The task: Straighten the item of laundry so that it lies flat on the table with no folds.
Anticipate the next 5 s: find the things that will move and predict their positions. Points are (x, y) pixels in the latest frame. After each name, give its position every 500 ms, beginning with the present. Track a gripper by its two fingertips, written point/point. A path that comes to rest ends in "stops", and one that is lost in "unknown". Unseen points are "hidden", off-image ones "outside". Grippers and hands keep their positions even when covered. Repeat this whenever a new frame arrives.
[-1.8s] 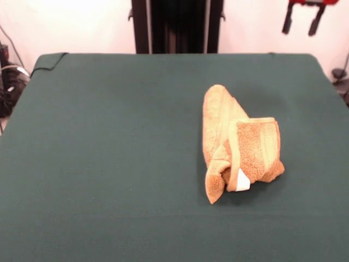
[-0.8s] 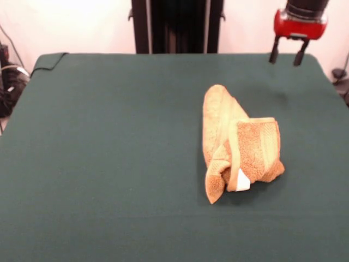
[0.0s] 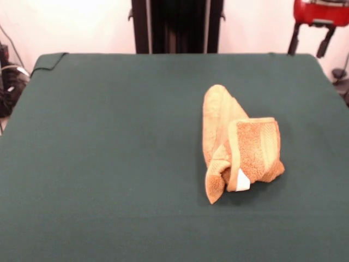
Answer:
gripper: (320, 58)/(298, 56) (313, 94)/(288, 91) (298, 140)/(273, 136) (272, 149)/(247, 144) (256, 150)/(232, 145) (256, 147)/(232, 143) (258, 150)/(234, 148) (258, 153)/(235, 151) (248, 155)/(248, 155) (248, 155)/(248, 155) (245, 145)/(245, 145)

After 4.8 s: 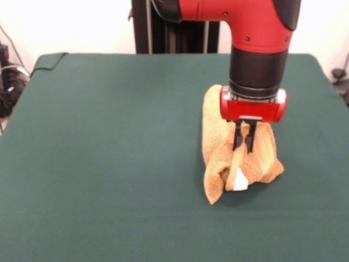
orange towel: (237, 146) (237, 140) (238, 133) (237, 128) (225, 128) (206, 128) (208, 124) (214, 113) (217, 98) (214, 81) (212, 71)
gripper: (246, 152)/(246, 152) (246, 136)/(246, 136) (252, 119)/(252, 119) (253, 103)/(253, 103) (227, 99)/(227, 99) (198, 102)/(198, 102) (203, 100)/(203, 100) (219, 78)/(219, 78) (221, 56)/(221, 56) (218, 29)/(218, 29) (218, 8)/(218, 8)

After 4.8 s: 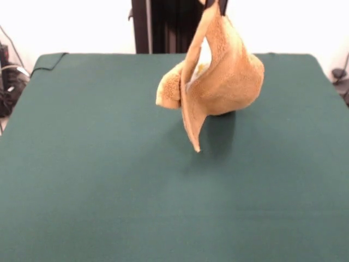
orange towel: (212, 73) (212, 68) (220, 63) (230, 59) (241, 61) (258, 63) (278, 64) (290, 58) (282, 45) (246, 31) (229, 31)
gripper: (218, 16)/(218, 16) outside outside outside outside outside outside outside outside outside outside

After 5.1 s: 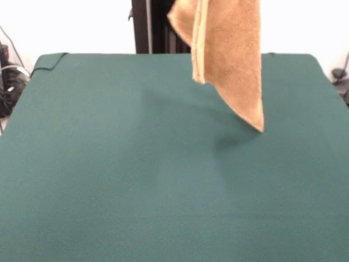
orange towel: (228, 32) (237, 36) (235, 57) (226, 78) (210, 96) (204, 114) (200, 126) (199, 129) (196, 133) (195, 138) (183, 129)
gripper: outside outside outside outside outside (193, 23)/(193, 23) (181, 49)/(181, 49) (166, 58)/(166, 58) (158, 68)/(158, 68) (154, 77)/(154, 77) (144, 73)/(144, 73)

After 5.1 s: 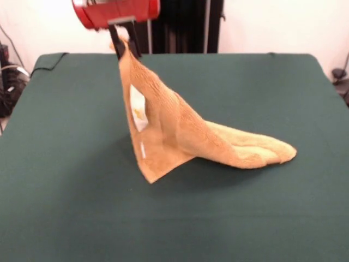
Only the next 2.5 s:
orange towel: (182, 128) (155, 110) (152, 107) (157, 119) (160, 125) (159, 126)
gripper: (135, 60)/(135, 60) (124, 19)/(124, 19) (130, 11)/(130, 11) (150, 32)/(150, 32) (168, 44)/(168, 44) (172, 47)/(172, 47)

